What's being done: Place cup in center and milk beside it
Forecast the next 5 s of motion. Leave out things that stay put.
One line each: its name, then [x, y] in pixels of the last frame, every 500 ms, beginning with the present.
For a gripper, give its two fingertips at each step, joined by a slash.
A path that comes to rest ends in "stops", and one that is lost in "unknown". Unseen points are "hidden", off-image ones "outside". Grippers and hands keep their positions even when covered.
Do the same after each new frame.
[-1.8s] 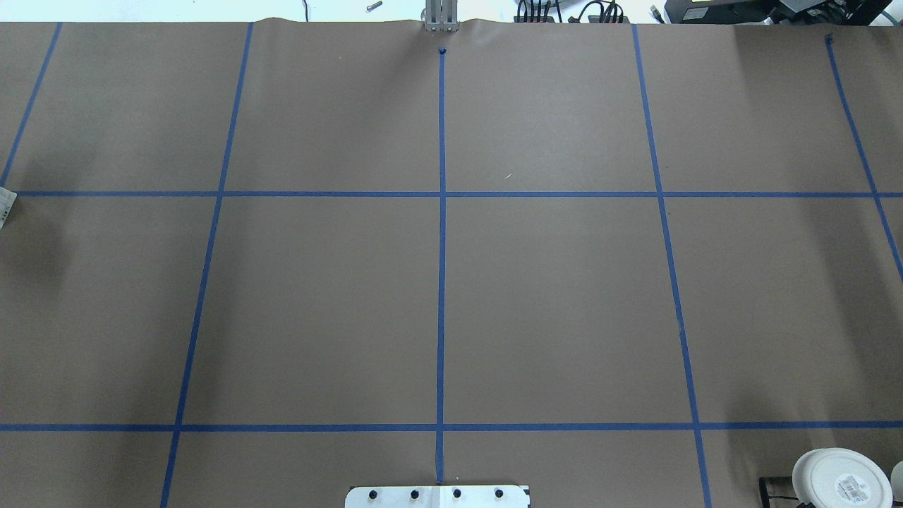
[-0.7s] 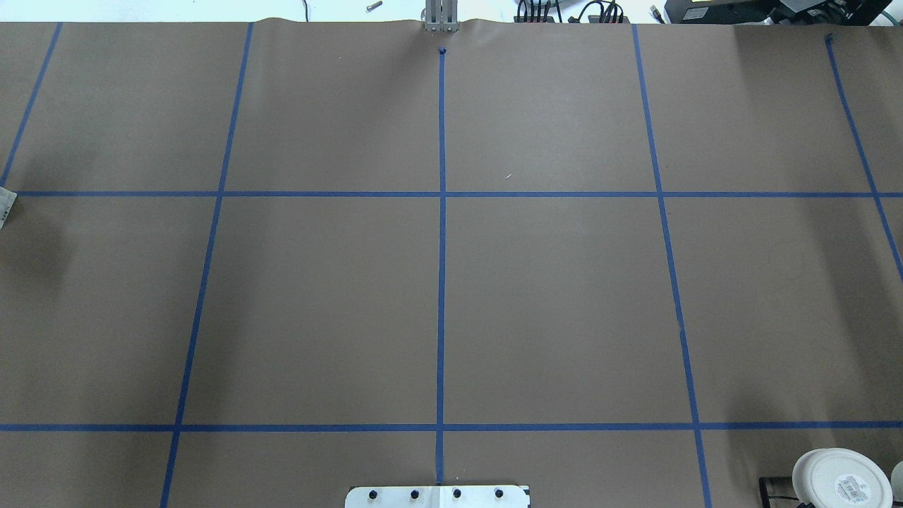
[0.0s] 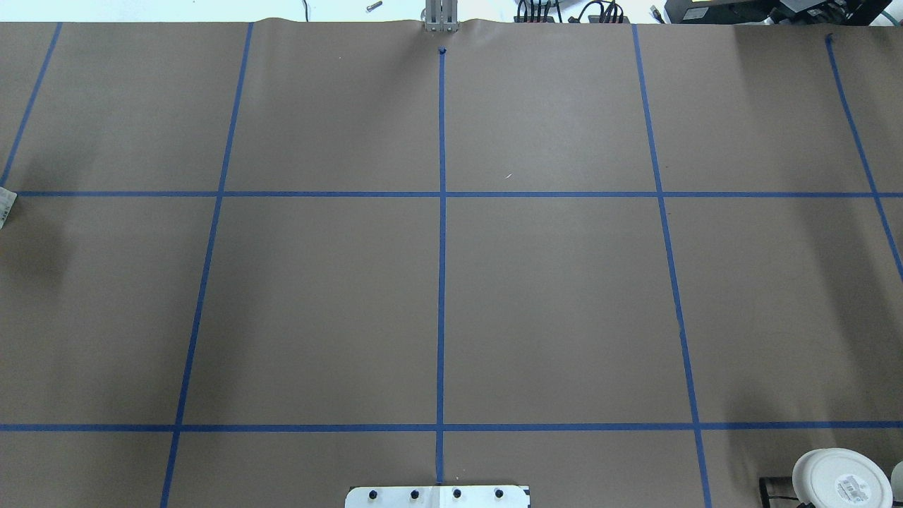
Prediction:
white mug: hidden hidden hidden hidden hidden hidden hidden hidden [848, 150] [714, 133] [577, 185]
right gripper: outside outside outside outside outside outside outside outside [848, 141]/[862, 140] [702, 115]/[718, 115] [559, 167]/[572, 168]

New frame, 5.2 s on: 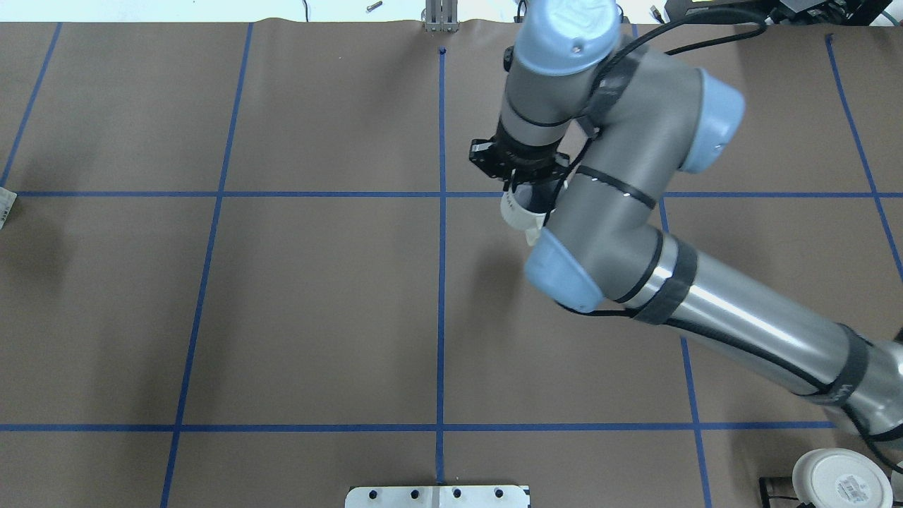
white mug: [531, 209] [490, 237] [450, 265] [432, 278] stops
right gripper: [511, 190]/[523, 193] [467, 223]/[480, 226] [423, 256]/[436, 258] [407, 249]/[428, 250] [412, 209]/[449, 210] [418, 169]/[470, 169] [532, 114]/[589, 112] [643, 78]/[698, 73] outside outside outside

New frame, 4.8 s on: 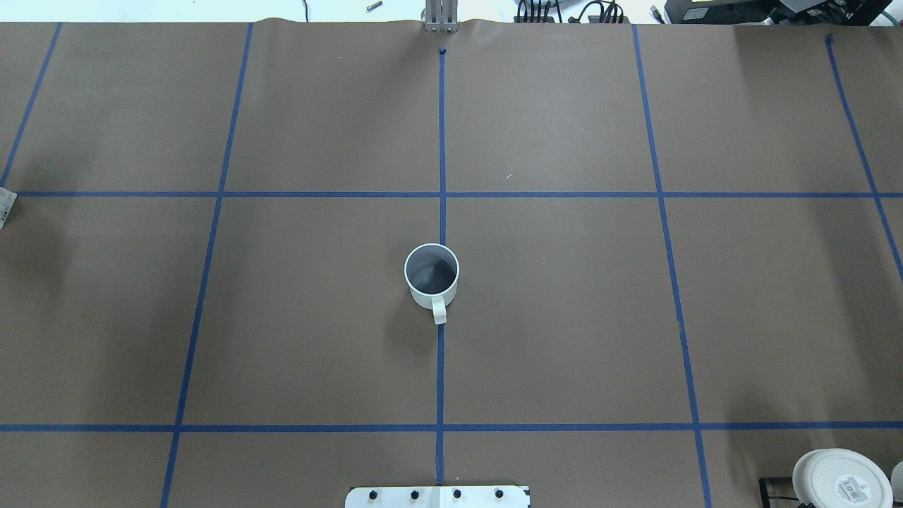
blue and white milk carton: [4, 206] [4, 206] [4, 206] [4, 206] [4, 206] [4, 206] [9, 198] [20, 186] [67, 185] [210, 219] [323, 253]
left gripper: outside outside outside outside outside outside outside outside outside [156, 195]/[210, 194] [289, 228]/[341, 225]

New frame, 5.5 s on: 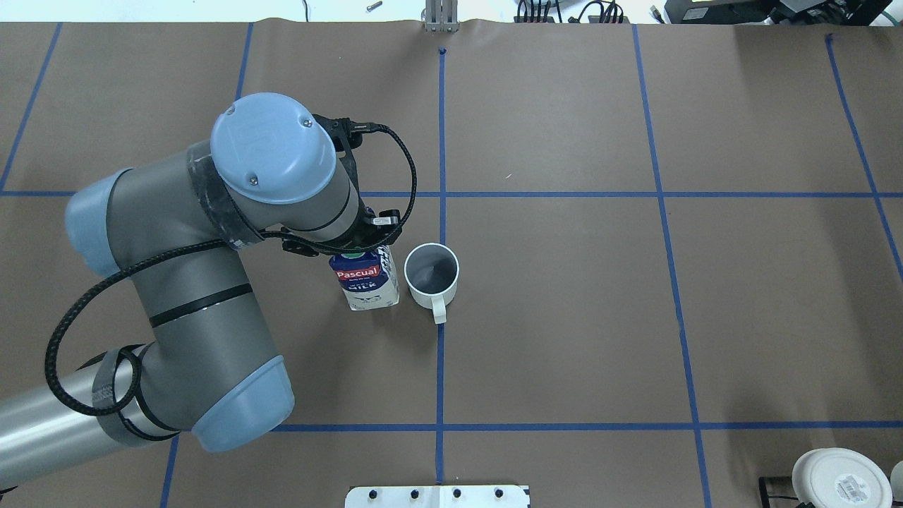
left gripper: [337, 244]/[385, 241] [347, 249]/[394, 246] [335, 246]/[401, 243] [279, 224]/[362, 222] [180, 186]/[270, 187] outside outside outside outside outside outside

